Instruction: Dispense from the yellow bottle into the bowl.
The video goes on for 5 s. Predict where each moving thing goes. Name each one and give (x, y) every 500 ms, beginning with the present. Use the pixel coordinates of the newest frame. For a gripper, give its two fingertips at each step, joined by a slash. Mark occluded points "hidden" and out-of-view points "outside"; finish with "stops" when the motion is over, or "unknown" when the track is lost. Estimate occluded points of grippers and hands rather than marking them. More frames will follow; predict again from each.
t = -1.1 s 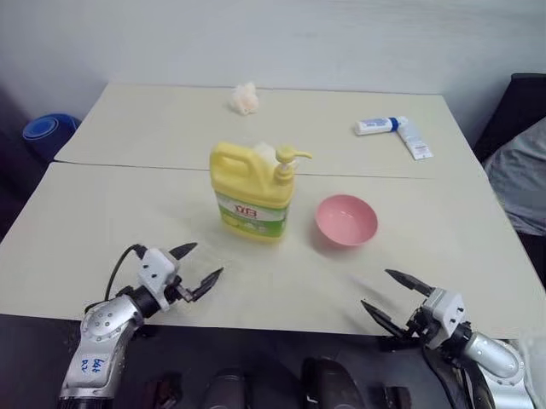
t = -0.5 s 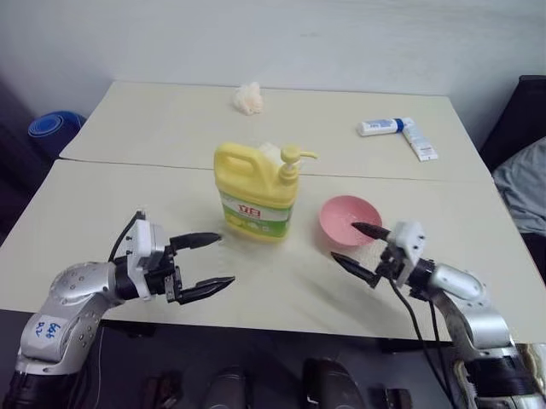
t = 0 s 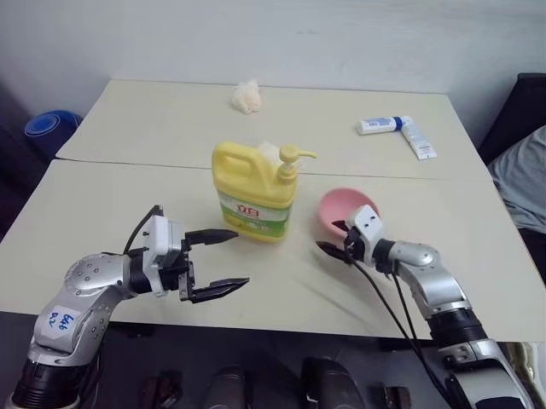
pink bowl: (348, 215) (342, 209) (340, 202) (340, 202) (342, 199) (342, 176) (338, 164) (330, 168) (331, 170) (334, 174) (335, 175)
left gripper: (239, 234)/(250, 279) (238, 228)/(250, 273) (239, 223)/(252, 268) (240, 224)/(253, 268) (239, 216)/(253, 260) (261, 142)/(269, 167) (285, 115)/(288, 123) (301, 139)/(304, 143) (296, 142)/(299, 146) (298, 140)/(300, 144) (302, 131)/(305, 135)
right gripper: (332, 223)/(316, 242) (322, 229)/(318, 231) (332, 210)/(325, 223) (333, 205)/(319, 228) (331, 212)/(322, 219) (340, 193)/(328, 206) (341, 184)/(328, 201) (334, 187)/(321, 204) (335, 188)/(322, 205) (337, 192)/(324, 209) (338, 192)/(324, 209)

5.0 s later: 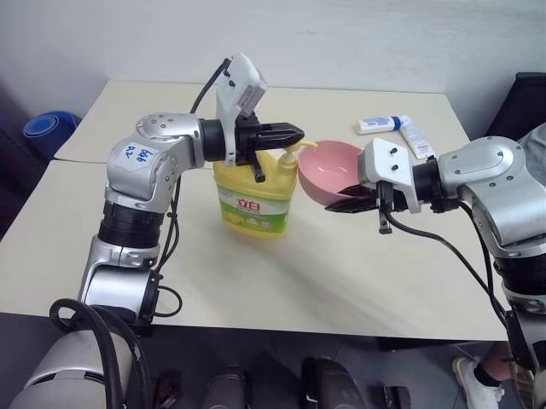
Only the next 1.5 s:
pink bowl: (335, 175) (335, 175) (337, 185) (380, 217)
left gripper: (302, 131)/(305, 135) (300, 147)/(303, 152) (301, 163)/(304, 167) (235, 193)/(236, 197)
right gripper: (338, 192)/(324, 209) (338, 192)/(324, 209) (340, 203)/(327, 218) (375, 231)/(363, 239)

